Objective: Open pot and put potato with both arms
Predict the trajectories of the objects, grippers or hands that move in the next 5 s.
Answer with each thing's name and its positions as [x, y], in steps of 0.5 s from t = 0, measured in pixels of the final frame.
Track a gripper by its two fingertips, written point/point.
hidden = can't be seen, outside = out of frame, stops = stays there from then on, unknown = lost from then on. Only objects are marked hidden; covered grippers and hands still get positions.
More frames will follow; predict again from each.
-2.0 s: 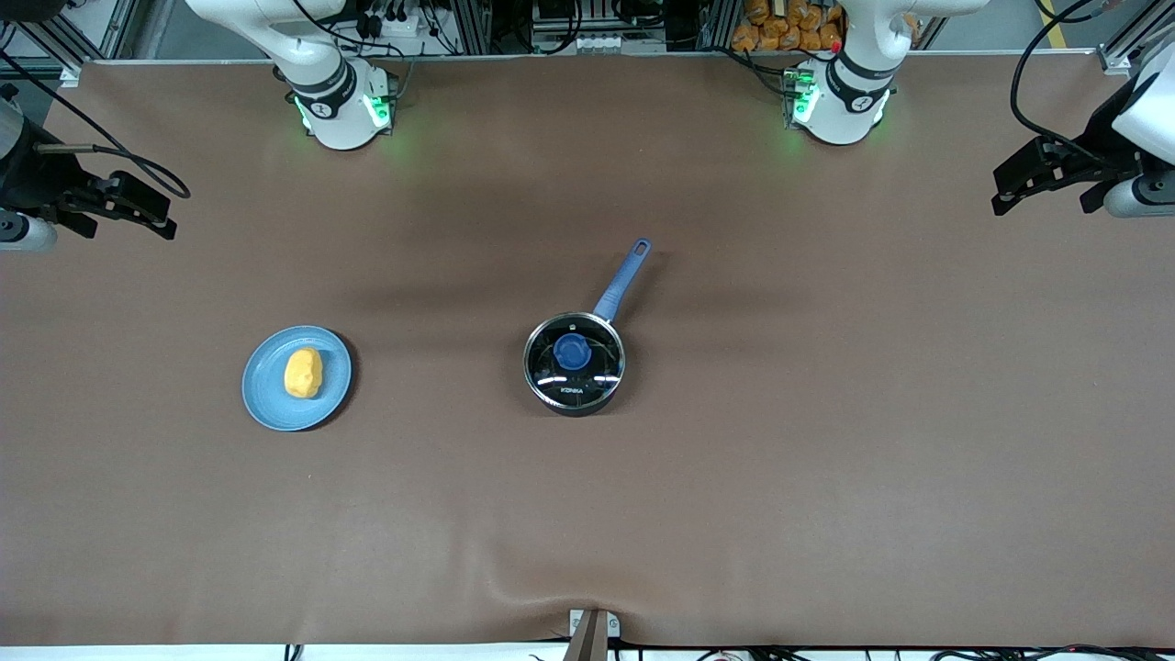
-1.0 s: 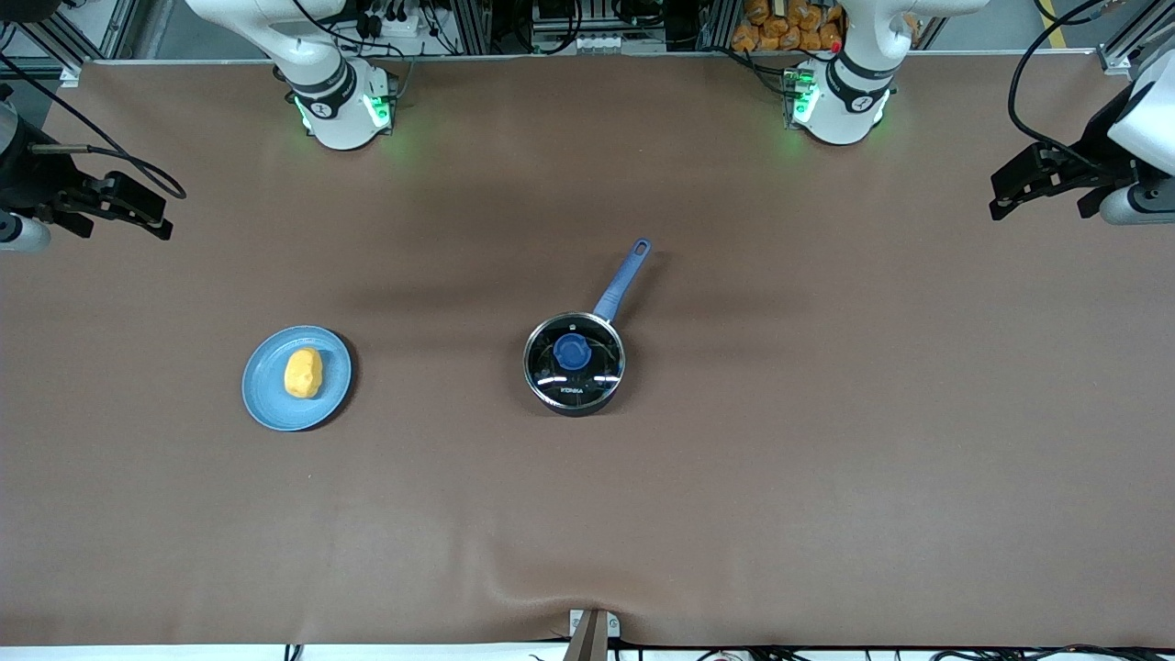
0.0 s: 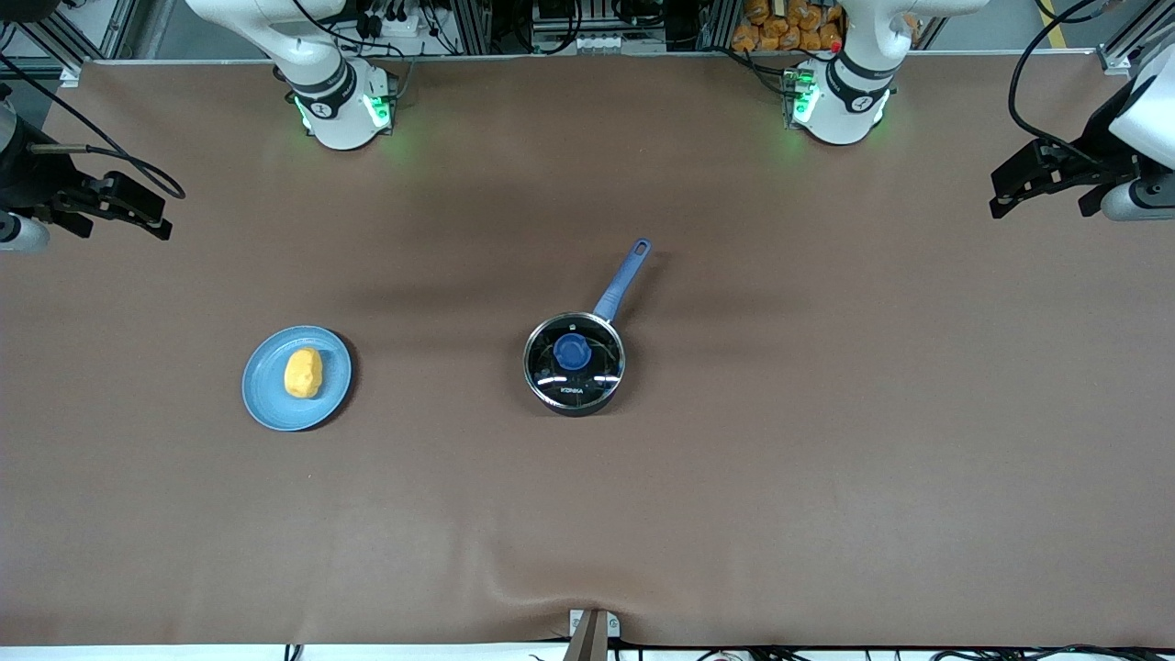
robot's right gripper: [94, 231]/[167, 233] [94, 231]/[167, 233] [93, 231]/[166, 233] [93, 231]/[166, 233] [94, 231]/[167, 233] [97, 235]/[170, 237] [102, 242]/[174, 244] [156, 316]/[219, 319] [216, 349]/[270, 351] [260, 371]/[308, 373] [277, 372]/[320, 374]

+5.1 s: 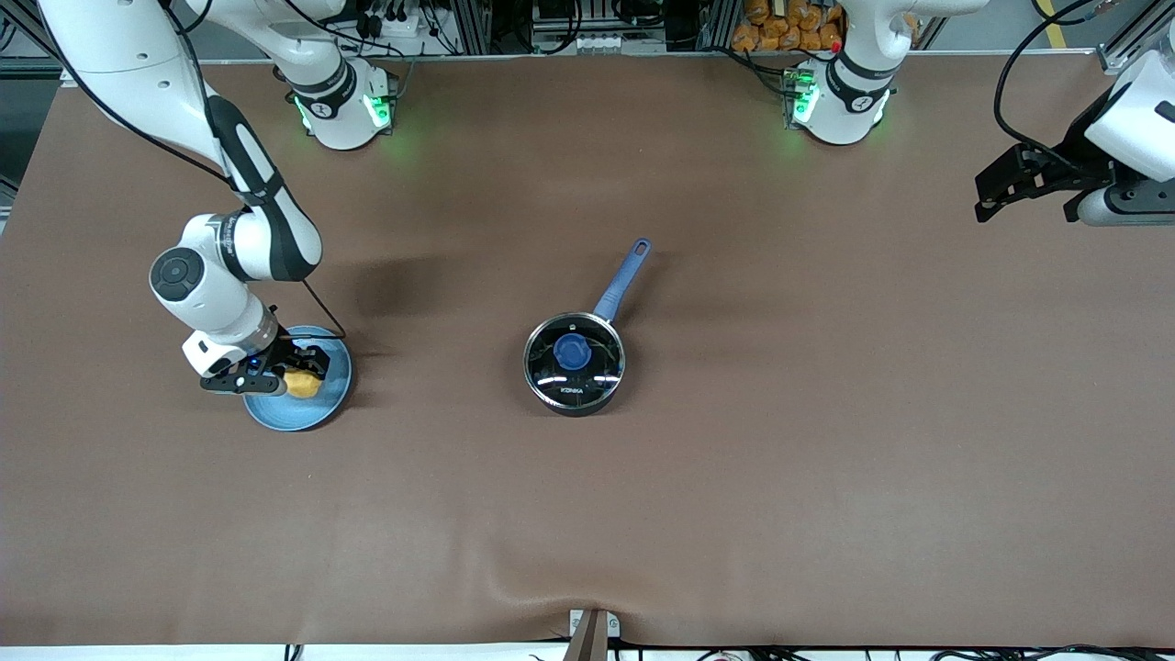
yellow potato: [303, 373] [292, 372] [239, 327] [169, 257] [144, 237] stops
robot's left gripper: [982, 216]/[1063, 214] [983, 216]/[1065, 214] [981, 216]/[1063, 214] [982, 216]/[1063, 214] [981, 216]/[1063, 214] [979, 217]/[1061, 216] [981, 217]/[1062, 216] [980, 217]/[1062, 216] [924, 223]/[1003, 224] [737, 271]/[806, 267] [604, 306]/[664, 295]
robot's right gripper: [279, 373]/[319, 375] [282, 376]/[309, 377] [225, 321]/[257, 321] [146, 246]/[184, 246] [136, 240]/[176, 239] stops

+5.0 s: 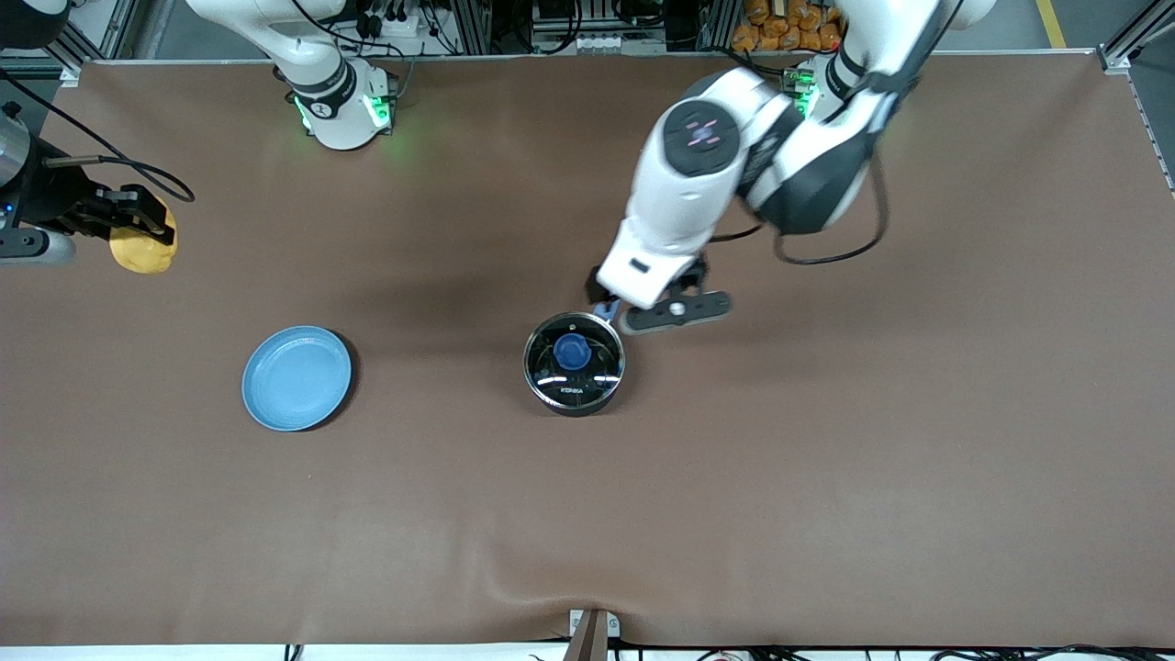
yellow potato: [143, 239] [143, 239] [143, 239] [143, 239] [143, 239] [143, 239] [147, 239] [252, 252] [422, 305] [521, 329] [566, 342]
glass pot lid with blue knob: [575, 360] [575, 360] [575, 360] [575, 360] [573, 360] [576, 357] [649, 346] [802, 374] [852, 375] [843, 366] [839, 370]
robot's left gripper: [608, 305]/[668, 294] [563, 322]/[616, 306] [551, 344]/[601, 325] [547, 358]/[590, 331] [548, 364]/[587, 338] [556, 356]/[583, 338] [627, 340]/[662, 323] [789, 369]/[826, 356] [840, 370]/[872, 362] [831, 360]/[860, 353] [831, 366]/[861, 358]
robot's right gripper: [130, 240]/[170, 238] [130, 240]/[170, 238] [130, 240]/[170, 238] [130, 240]/[170, 238] [130, 240]/[170, 238] [130, 240]/[170, 238] [134, 240]/[174, 238] [232, 249]/[271, 249] [400, 301]/[436, 303] [501, 328]/[532, 328] [548, 335]/[577, 335]

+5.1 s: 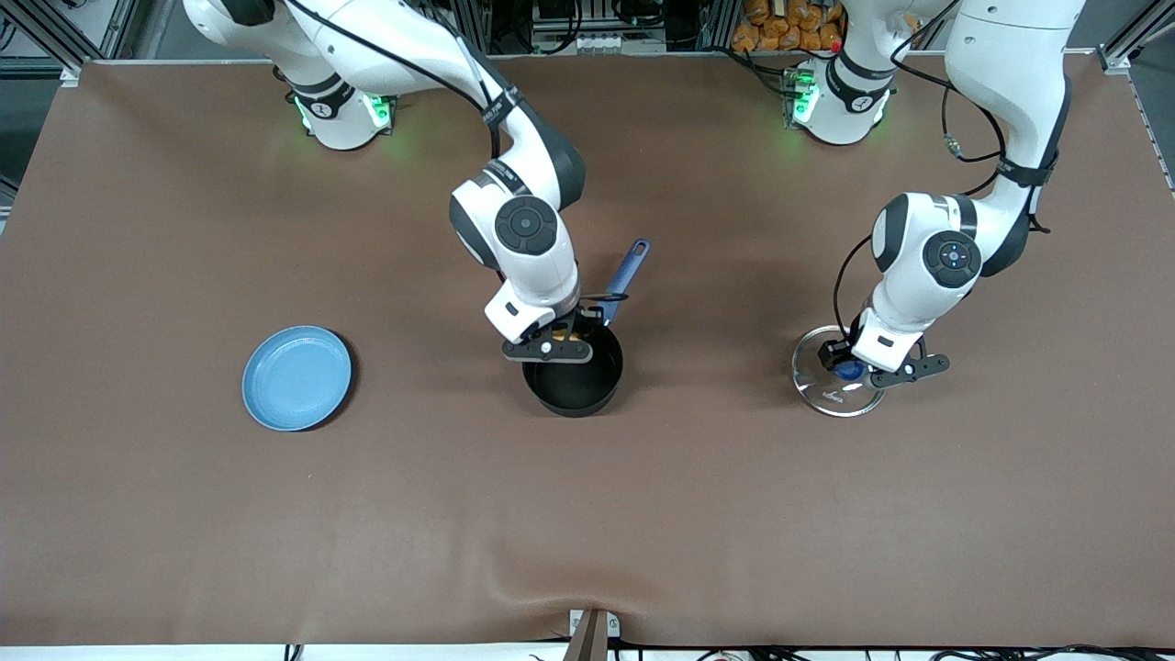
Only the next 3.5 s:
robot's left gripper: [830, 366]/[863, 357] [840, 382]/[887, 369] [888, 361]/[945, 345] [925, 290]/[995, 274] [967, 233]/[1045, 224] [992, 234]/[1071, 227] [964, 229]/[1044, 226] [963, 225]/[1043, 225]
robot's right gripper: [550, 338]/[579, 339] [563, 352]/[591, 352] [564, 358]/[591, 358] [562, 360]/[592, 360] [558, 365]/[594, 365] [493, 329]/[535, 335] [348, 249]/[400, 252] [166, 215]/[236, 211]

